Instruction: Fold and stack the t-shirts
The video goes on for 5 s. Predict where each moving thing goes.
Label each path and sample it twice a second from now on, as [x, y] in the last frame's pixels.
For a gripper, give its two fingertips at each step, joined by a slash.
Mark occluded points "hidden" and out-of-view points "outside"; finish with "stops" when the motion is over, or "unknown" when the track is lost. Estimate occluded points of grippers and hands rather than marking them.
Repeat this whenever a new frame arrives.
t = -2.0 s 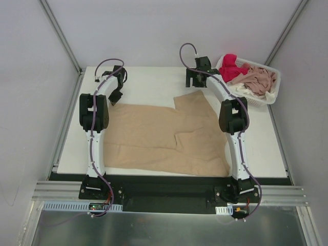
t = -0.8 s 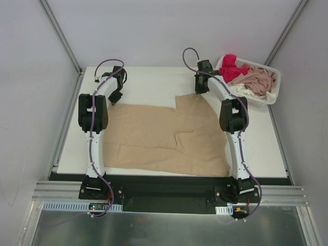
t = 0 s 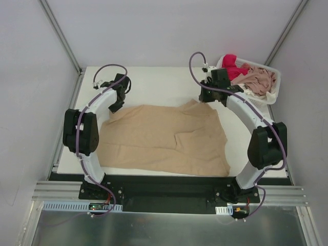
tan t-shirt: [166, 139] [163, 146] [163, 149] [162, 149] [162, 149] [162, 149] [162, 149] [162, 149] [162, 149] [162, 149] [162, 146]
robot's left gripper: [113, 111]/[113, 111] [108, 123]/[108, 123] [102, 123]/[102, 123] [101, 133]/[102, 132] [100, 140]/[113, 128] [113, 138]/[128, 128] [114, 139]/[128, 129] [113, 140]/[128, 130] [116, 139]/[131, 129] [131, 146]/[147, 139] [128, 148]/[142, 140]
robot's right gripper: [200, 98]/[200, 98] [209, 122]/[209, 122] [214, 136]/[214, 136] [211, 150]/[212, 150] [203, 156]/[218, 157] [195, 142]/[210, 143] [184, 153]/[200, 149] [176, 175]/[190, 164] [182, 164]/[198, 156] [195, 160]/[212, 161] [198, 155]/[215, 156]

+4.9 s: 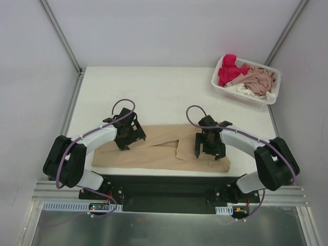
tan t-shirt: [163, 148] [151, 134] [152, 129] [162, 127] [162, 127] [162, 127] [162, 127] [162, 127] [162, 127] [163, 131] [163, 125]
robot's left gripper: [127, 148]/[142, 140] [128, 147]/[143, 139] [147, 147]/[163, 140] [170, 143]/[186, 137] [151, 155]/[167, 150] [138, 171]/[153, 165] [143, 180]/[144, 179] [145, 178]/[145, 178] [144, 178]/[144, 178] [144, 182]/[144, 182] [147, 168]/[147, 168]
robot's right gripper: [198, 156]/[215, 158] [186, 123]/[201, 124] [170, 92]/[182, 96] [162, 82]/[173, 85] [176, 75]/[191, 75] [168, 129]/[182, 126] [188, 146]/[205, 145] [181, 171]/[197, 169] [183, 177]/[185, 177] [182, 185]/[182, 185] [185, 164]/[185, 164]

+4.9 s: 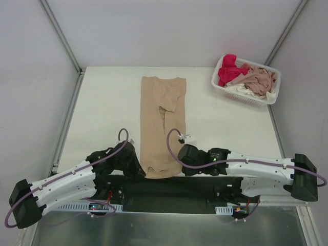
tan t-shirt: [163, 127] [163, 115] [164, 112] [164, 110] [163, 110] [163, 110] [163, 110] [163, 110] [163, 110] [164, 111] [165, 119]
robot's left gripper: [146, 174]/[146, 174] [147, 139]/[147, 139] [148, 120]/[148, 120] [149, 113]/[149, 113] [141, 116]/[156, 109] [132, 139]/[147, 132] [130, 149]/[144, 140] [135, 148]/[146, 141] [140, 145]/[148, 140] [145, 143]/[147, 142] [145, 152]/[145, 152]
robot's right gripper: [184, 170]/[184, 170] [183, 133]/[183, 133] [182, 120]/[182, 120] [181, 114]/[182, 114] [173, 115]/[188, 115] [152, 124]/[166, 123] [142, 100]/[156, 101] [179, 110]/[194, 112] [182, 132]/[197, 136] [183, 136]/[187, 138] [185, 148]/[185, 148]

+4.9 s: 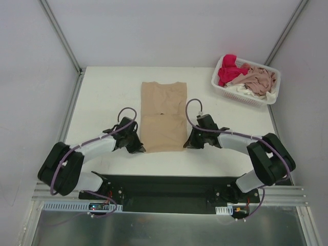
tan t-shirt: [164, 117] [172, 135] [176, 128] [176, 122] [176, 119] stops
robot's left gripper: [145, 150]/[145, 150] [149, 167]/[149, 167] [156, 142]/[156, 141] [154, 115]/[154, 115] [155, 101]/[155, 101] [155, 102]/[155, 102] [148, 103]/[161, 96] [155, 101]/[169, 95] [161, 101]/[174, 94] [159, 104]/[171, 96] [151, 99]/[165, 91]
robot's right gripper: [185, 146]/[185, 146] [192, 165]/[192, 165] [203, 148]/[204, 148] [203, 121]/[204, 121] [201, 105]/[201, 106] [196, 105]/[197, 105] [191, 97]/[203, 103] [182, 99]/[195, 104] [179, 94]/[190, 100] [181, 96]/[192, 103] [185, 94]/[198, 99]

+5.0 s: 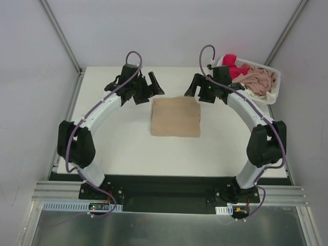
tan t-shirt: [176, 117] [176, 117] [174, 117] [174, 118] [174, 118] [167, 120] [137, 131] [121, 135] [102, 138] [89, 137] [80, 138]
robot's left gripper: [150, 100]/[164, 93] [144, 127]/[157, 121] [151, 130]/[154, 128] [146, 132]/[156, 128] [148, 116]/[159, 112] [153, 118]/[153, 118] [116, 129]/[116, 129] [101, 126]/[101, 127] [78, 128]/[78, 128] [66, 127]/[66, 127] [55, 121]/[72, 123]
robot's right gripper: [186, 95]/[199, 99] [190, 116]/[205, 120] [191, 117]/[206, 120] [191, 117]/[206, 121] [198, 125]/[213, 128] [209, 129]/[226, 132] [214, 132]/[232, 135] [218, 132]/[237, 135] stops

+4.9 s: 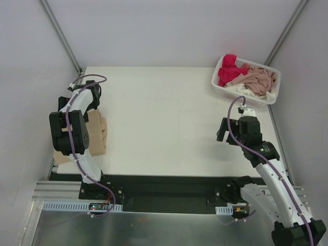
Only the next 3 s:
robot's left gripper: [55, 122]/[71, 125] [83, 121]/[101, 117] [99, 128]/[107, 125] [102, 135]/[102, 135] [102, 141]/[103, 140] [110, 123]/[128, 117] [117, 139]/[134, 135]

